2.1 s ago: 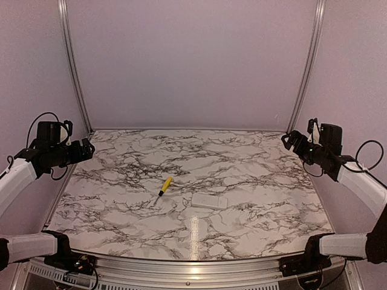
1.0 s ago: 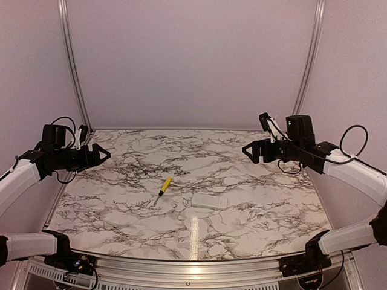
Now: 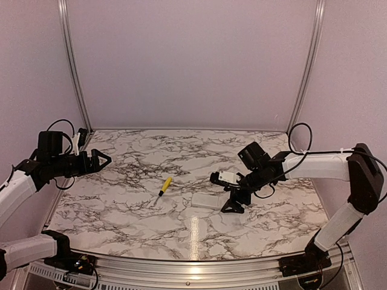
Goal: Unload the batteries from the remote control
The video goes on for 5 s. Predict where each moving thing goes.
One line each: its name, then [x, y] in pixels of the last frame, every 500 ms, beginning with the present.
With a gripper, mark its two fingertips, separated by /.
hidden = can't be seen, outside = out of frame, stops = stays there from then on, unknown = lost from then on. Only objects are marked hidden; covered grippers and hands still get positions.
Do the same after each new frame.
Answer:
white remote control: [209, 201] [209, 201] [209, 201] [209, 201] [209, 201] [209, 201] [210, 199] [204, 189] [193, 177] [179, 169] [175, 170]
white battery cover: [223, 203] [223, 203] [223, 203] hidden hidden hidden hidden hidden [205, 180] [192, 173] [189, 174]
robot's left gripper: [95, 164]/[110, 160] [95, 165]/[111, 161] [96, 166]/[111, 161] [96, 166]/[111, 162] [96, 166]/[111, 162] [87, 166]/[106, 161] [86, 169]/[106, 162] [105, 172]/[118, 163] [127, 172]/[133, 164] [147, 175]/[151, 169] [161, 172]/[164, 166]
robot's right gripper: [222, 211]/[225, 191] [222, 214]/[225, 193] [220, 213]/[223, 193] [218, 210]/[220, 194] [217, 210]/[219, 198] [217, 210]/[219, 198] [219, 208]/[221, 196] [216, 196]/[218, 184] [202, 189]/[205, 177] [188, 180]/[191, 167] [186, 183]/[189, 170]

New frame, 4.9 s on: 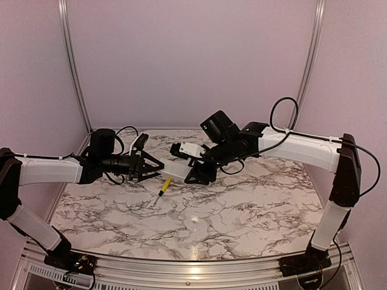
white remote control: [175, 170] [174, 171] [174, 172] [173, 172] [173, 172] [172, 173] [173, 167] [176, 162] [182, 150] [186, 138] [188, 135]
white battery cover: [189, 173] [188, 175] [188, 175] [187, 175] [187, 175] [186, 177] [187, 171] [190, 165] [197, 152] [202, 139] [203, 135]
robot's left gripper: [161, 173]/[164, 167] [167, 175]/[169, 171] [169, 176]/[171, 171] [171, 174]/[172, 171] [171, 173]/[172, 171] [169, 174]/[170, 172] [166, 169]/[168, 167] [168, 164]/[169, 163] [175, 152]/[175, 150] [180, 135]/[180, 133] [182, 132]/[182, 128]
robot's right gripper: [186, 182]/[189, 169] [185, 184]/[188, 171] [186, 183]/[189, 170] [185, 184]/[188, 170] [184, 185]/[189, 166] [185, 187]/[193, 163] [193, 185]/[203, 161] [204, 175]/[219, 154] [208, 141]/[226, 139] [217, 120]/[230, 132] [213, 120]/[222, 134]

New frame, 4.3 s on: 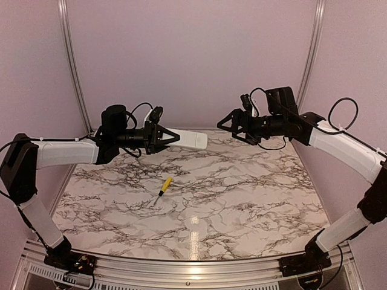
white remote control: [186, 139] [187, 136] [189, 133] [190, 130] [190, 130] [190, 129] [190, 129] [190, 130] [190, 130] [190, 130] [190, 126]
white battery cover: [201, 141] [203, 137] [204, 132] [206, 129] [206, 129] [206, 128] [206, 128] [206, 128] [206, 129] [206, 128] [206, 124]
robot's left gripper: [178, 140]/[179, 138] [182, 133]/[181, 129] [182, 130]/[181, 127] stops
robot's right gripper: [217, 125]/[232, 135] [215, 119]/[226, 133] [208, 117]/[217, 132] [198, 120]/[205, 130] [199, 122]/[205, 130] [200, 124]/[204, 129] [200, 124]/[204, 129] [199, 124]/[204, 131] [198, 125]/[202, 132] [197, 127]/[202, 133] [198, 123]/[201, 128]

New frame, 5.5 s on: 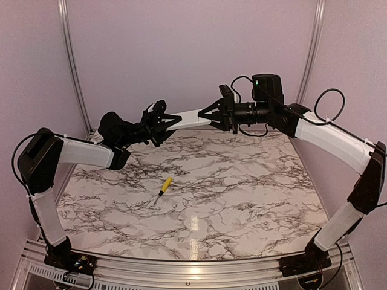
white remote control: [189, 120] [191, 121] [193, 122] [190, 121] [188, 121] [186, 122] [181, 125] [178, 130] [174, 144] [175, 168] [191, 178]
white battery cover: [205, 117] [207, 119] [209, 121] [207, 121] [205, 120] [203, 121] [202, 130] [191, 162] [182, 179] hidden hidden
robot's left gripper: [183, 123]/[181, 120] [184, 125]/[183, 121] [186, 125]/[185, 121] [183, 123]/[182, 120] [181, 123]/[180, 120] [179, 125]/[178, 122] [176, 126]/[175, 123] [172, 132]/[172, 129] [168, 143]/[169, 140] [164, 173]/[165, 171] [185, 183]/[186, 181]
robot's right gripper: [198, 115]/[200, 119] [199, 117]/[202, 122] [201, 120]/[204, 125] [202, 119]/[206, 125] [204, 119]/[206, 124] [204, 122]/[206, 126] [204, 123]/[206, 127] [204, 122]/[208, 127] [202, 127]/[210, 135] [203, 131]/[218, 142] [215, 138]/[234, 149]

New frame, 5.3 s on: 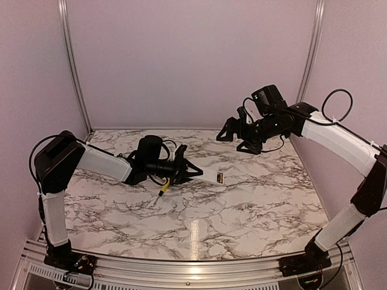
white remote control: [207, 176] [211, 181] [210, 187] [209, 190] [208, 193] stops
robot's left gripper: [200, 176]/[202, 174] [206, 185]/[208, 182] [205, 187]/[207, 186] [204, 189]/[206, 188] [198, 193]/[207, 188] [195, 191]/[210, 184] [184, 190]/[202, 184] [169, 173]/[189, 173] [144, 141]/[168, 143] [150, 168]/[167, 173] [153, 189]/[165, 194]
robot's right gripper: [218, 138]/[237, 148] [220, 135]/[241, 146] [220, 135]/[241, 146] [221, 136]/[242, 147] [221, 136]/[242, 147] [221, 137]/[242, 148] [222, 137]/[243, 147] [223, 136]/[244, 145] [222, 131]/[244, 141] stops

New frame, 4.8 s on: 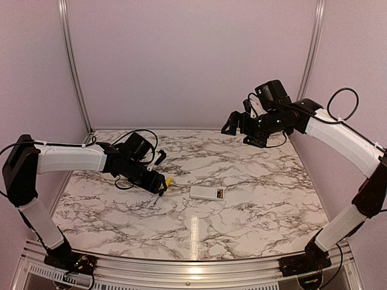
yellow-handled screwdriver: [163, 189] [163, 189] [163, 189] [164, 189] [164, 187] [170, 172] [182, 167] [196, 173] [201, 174] stops
robot's left gripper: [153, 184]/[166, 189] [154, 194]/[164, 199] [156, 191]/[164, 195] [159, 192]/[163, 194] [159, 192]/[163, 194] [165, 175]/[168, 177] [177, 168]/[179, 172] [193, 176]/[193, 181] [197, 175]/[198, 180] stops
robot's right gripper: [223, 131]/[244, 140] [223, 129]/[245, 139] [224, 129]/[245, 139] [223, 130]/[245, 139] [223, 130]/[245, 140] [219, 130]/[240, 141] [210, 140]/[226, 155] [206, 152]/[218, 170] [202, 159]/[212, 173] [203, 161]/[210, 171] [202, 164]/[209, 171]

